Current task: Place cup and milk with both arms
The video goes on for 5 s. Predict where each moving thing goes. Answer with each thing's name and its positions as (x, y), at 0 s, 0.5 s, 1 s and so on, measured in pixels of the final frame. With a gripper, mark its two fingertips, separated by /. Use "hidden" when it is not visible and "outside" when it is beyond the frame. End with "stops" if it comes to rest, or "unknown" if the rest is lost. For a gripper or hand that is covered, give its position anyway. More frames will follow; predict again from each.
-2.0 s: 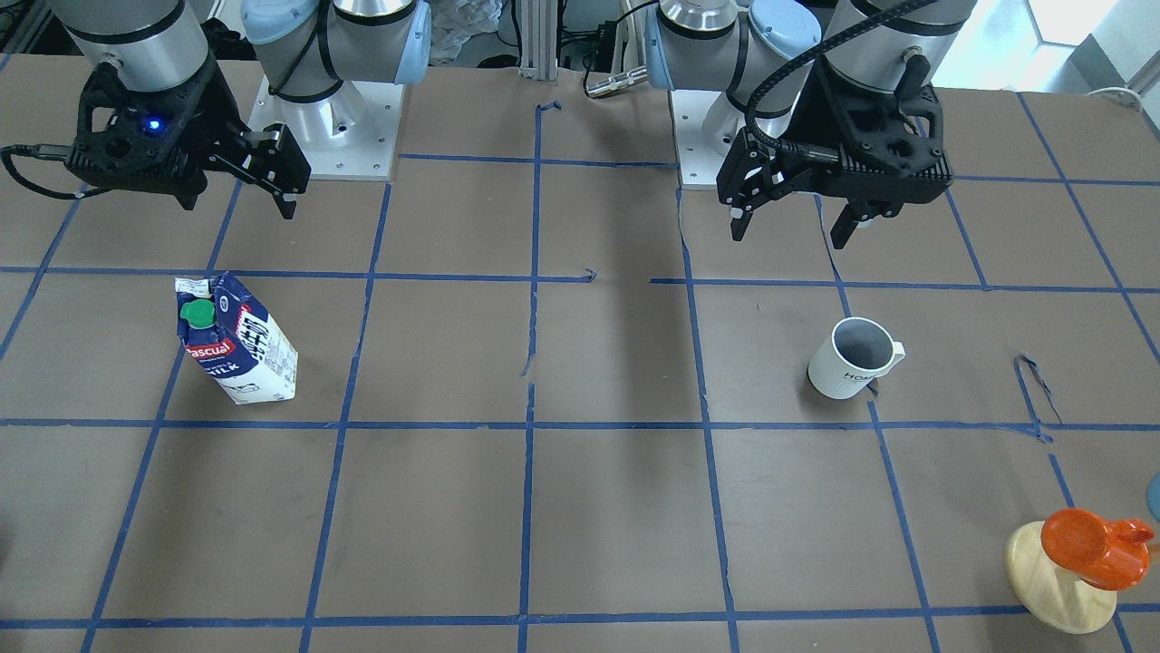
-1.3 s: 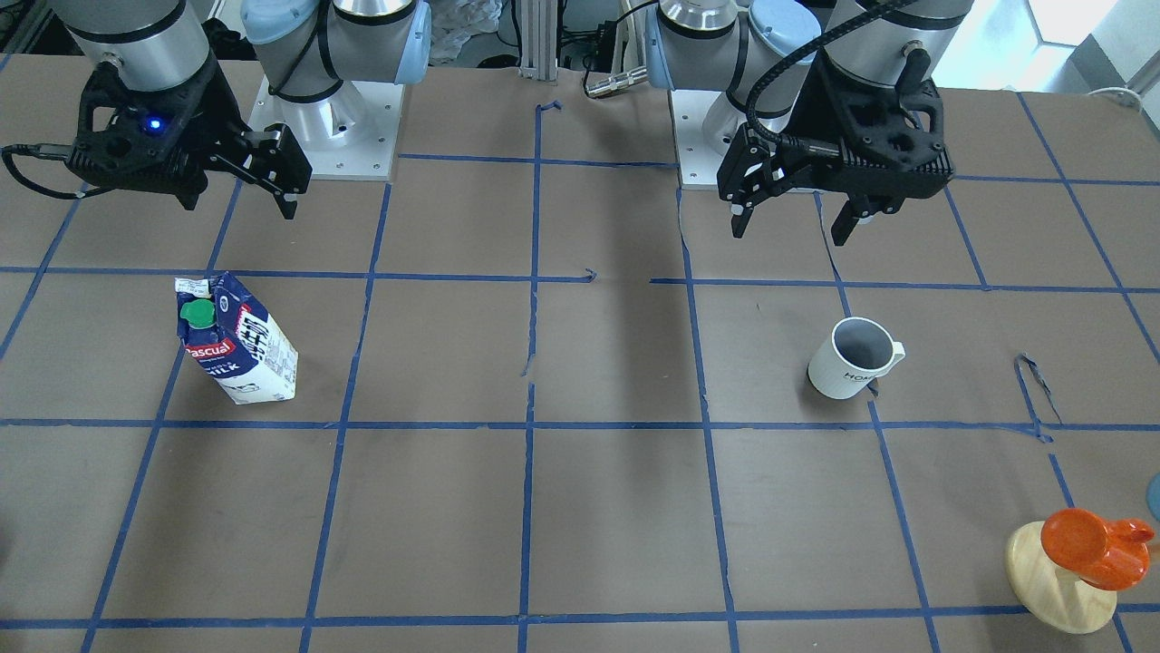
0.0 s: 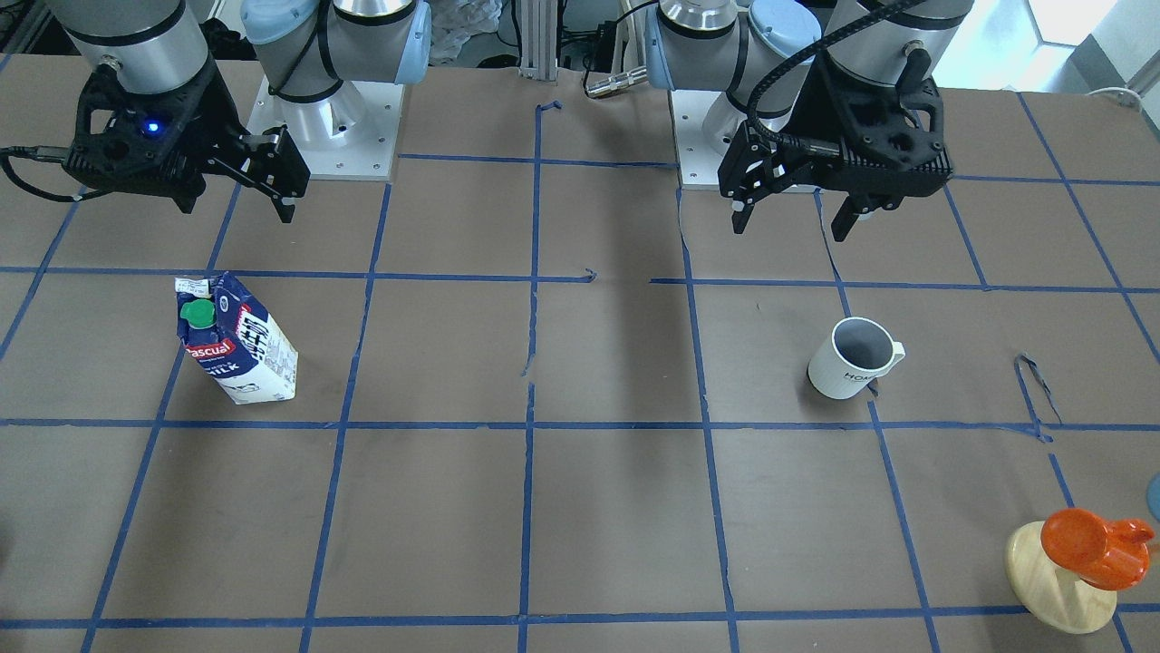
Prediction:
white mug: (854, 357) (854, 357) (854, 357) (854, 357) (854, 357) (854, 357) (854, 357) (824, 368) (756, 394) (685, 415) (598, 411)
robot's left gripper: (831, 235)/(740, 229) (829, 235)/(740, 233) (824, 248)/(737, 247) (832, 307)/(755, 309) (848, 324)/(784, 332) (856, 332)/(797, 337) (843, 344)/(808, 347) (829, 352)/(826, 352) (776, 371)/(773, 372) (658, 393)/(655, 393) (542, 403)/(539, 403)
robot's right gripper: (285, 216)/(195, 207) (274, 219)/(182, 207) (258, 227)/(166, 219) (209, 247)/(119, 237) (216, 279)/(130, 273) (232, 323)/(149, 323) (238, 326)/(155, 328) (243, 320)/(163, 322) (252, 316)/(176, 317) stops

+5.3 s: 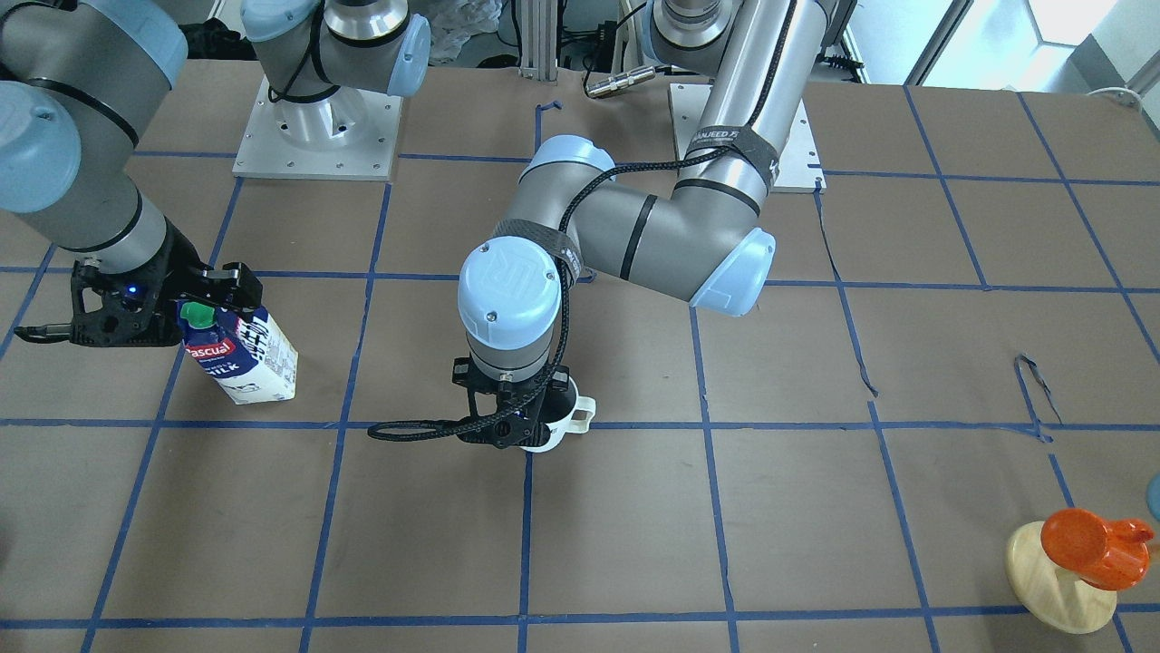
blue and white milk carton: (237, 339) (234, 342) (241, 349) (273, 364) (353, 389) (412, 405) (448, 412) (478, 419) stops
robot's left gripper: (517, 394)/(514, 394) (512, 390)/(507, 390) (540, 381)/(478, 383) (640, 346)/(561, 353) (725, 259)/(643, 261) (819, 262)/(733, 259) (850, 259)/(761, 255) stops
robot's right gripper: (248, 313)/(182, 314) (230, 317)/(194, 317) (219, 322)/(186, 321) (242, 331)/(210, 330) (348, 351)/(315, 349) (447, 379)/(416, 376) (483, 387)/(452, 384) (484, 389)/(452, 386) (479, 384)/(400, 378) (365, 348)/(283, 333) (325, 288)/(237, 273)

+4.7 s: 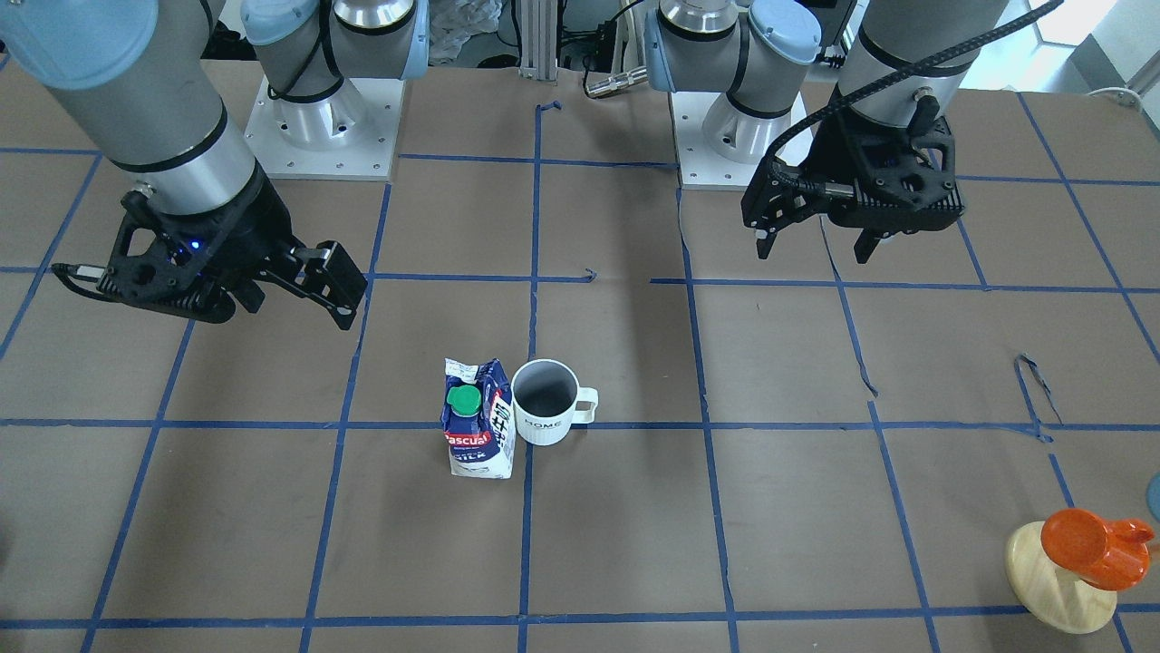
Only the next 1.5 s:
robot's right gripper: (345, 322)/(262, 305) (321, 278)/(232, 264) (330, 272)/(240, 260) (329, 271)/(240, 260)

